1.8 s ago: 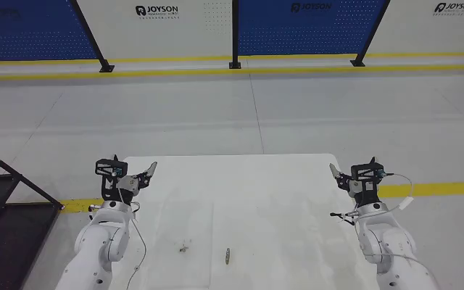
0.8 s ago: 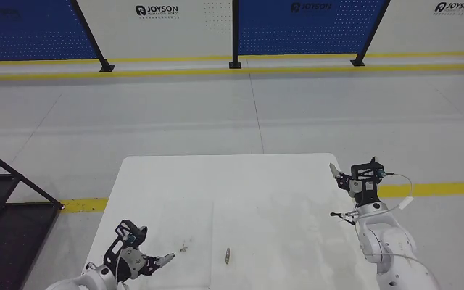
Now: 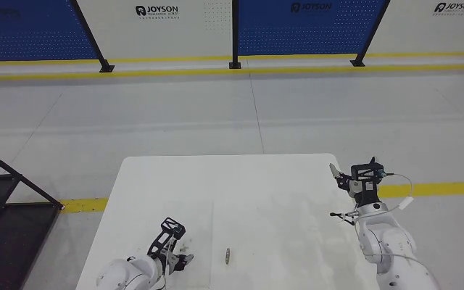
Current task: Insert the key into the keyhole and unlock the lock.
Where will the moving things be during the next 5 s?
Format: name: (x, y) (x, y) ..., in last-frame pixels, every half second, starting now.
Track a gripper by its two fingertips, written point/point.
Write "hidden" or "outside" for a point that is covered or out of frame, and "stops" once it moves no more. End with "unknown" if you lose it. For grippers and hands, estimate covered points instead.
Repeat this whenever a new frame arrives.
small silver key: (183, 249) (183, 249) hidden hidden hidden hidden (163, 235) stops
robot's left gripper: (173, 244)/(196, 259) (179, 245)/(193, 254) (182, 245)/(189, 249) (184, 245)/(185, 245) (184, 234)/(184, 234) (168, 230)/(168, 230) (162, 232)/(162, 232) stops
robot's right gripper: (327, 165)/(373, 159) (327, 165)/(373, 159) (327, 165)/(373, 159) (327, 165)/(373, 159) (327, 165)/(373, 159) (312, 176)/(357, 164) (256, 236)/(286, 199) (225, 284)/(242, 236) outside/(238, 242) (217, 271)/(241, 235) (223, 257)/(232, 245)

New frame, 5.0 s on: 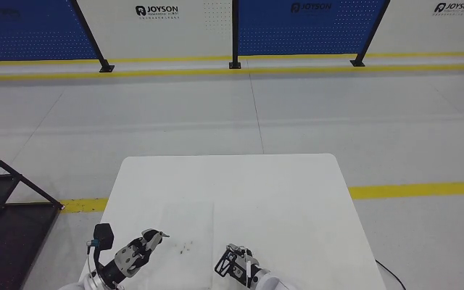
small silver key: (163, 235) (163, 235) (170, 230) (177, 229) (187, 232) (200, 234) (209, 235) (213, 235) stops
brass padlock: (229, 253) (225, 249) (227, 241) (226, 235) (232, 231) (241, 226) (238, 227) (235, 228) (233, 231) stops
robot's left gripper: (162, 232)/(162, 232) (162, 231)/(162, 232) (169, 224)/(169, 224) (171, 224)/(171, 224) (181, 230)/(181, 230) (195, 229)/(195, 229) (205, 232)/(205, 232) (206, 231)/(206, 231) (207, 231)/(207, 231) stops
robot's right gripper: (223, 257)/(232, 245) (224, 246)/(224, 246) (226, 235)/(226, 234) (226, 234)/(226, 233) (226, 236)/(226, 235) (241, 225)/(241, 224) (235, 225)/(236, 225) (232, 229)/(232, 229) (231, 231)/(231, 230) (229, 232)/(229, 231) (227, 233)/(227, 232)

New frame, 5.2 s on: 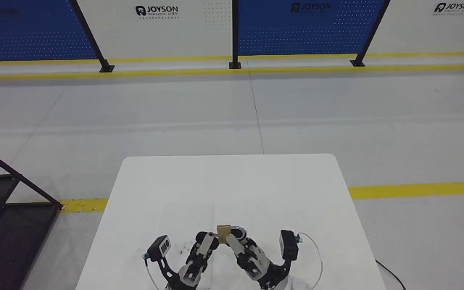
small silver key: (217, 236) (217, 236) (216, 237) (215, 239) (214, 239) (212, 241) (211, 243) (210, 245) stops
brass padlock: (229, 233) (231, 233) (229, 234) (228, 235) (226, 235) (224, 237) (222, 239) (220, 241) stops
robot's left gripper: (211, 232)/(211, 232) (208, 226)/(202, 246) (200, 225)/(195, 253) (208, 233)/(206, 244) (209, 237)/(208, 245) (208, 240)/(207, 245) (207, 241)/(207, 244) (207, 245)/(207, 245) (204, 245)/(204, 246) (207, 247)/(207, 248) (207, 247)/(207, 247)
robot's right gripper: (226, 234)/(226, 233) (228, 233)/(229, 232) (230, 234)/(230, 233) (225, 234)/(226, 234) (224, 235)/(224, 234) (222, 237)/(222, 237) (220, 239)/(220, 239) (217, 243)/(218, 242) stops

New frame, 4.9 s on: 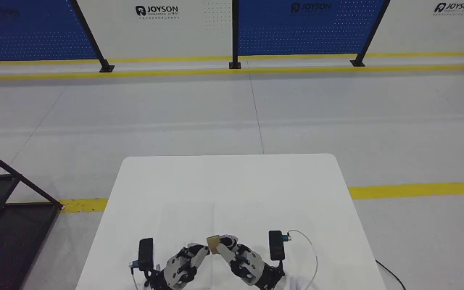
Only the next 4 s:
small silver key: (209, 247) (207, 249) (207, 249) (207, 249) (212, 244) (212, 246) (194, 262) stops
brass padlock: (219, 243) (218, 244) (219, 244) (220, 244) (225, 240) (220, 240) (200, 254) (201, 253) (203, 251)
robot's left gripper: (207, 246)/(207, 247) (206, 248)/(206, 248) (207, 249)/(207, 250) (207, 250)/(207, 251) (179, 233)/(205, 268) (155, 225)/(169, 264) (146, 236)/(152, 269) (147, 236)/(154, 267) (148, 234)/(156, 265)
robot's right gripper: (216, 244)/(216, 244) (216, 244)/(216, 243) (216, 244)/(217, 244) (217, 245)/(217, 244) (221, 241)/(222, 240) (218, 242)/(218, 241) (196, 256)/(197, 255) (183, 267)/(199, 252) (186, 271)/(211, 240)

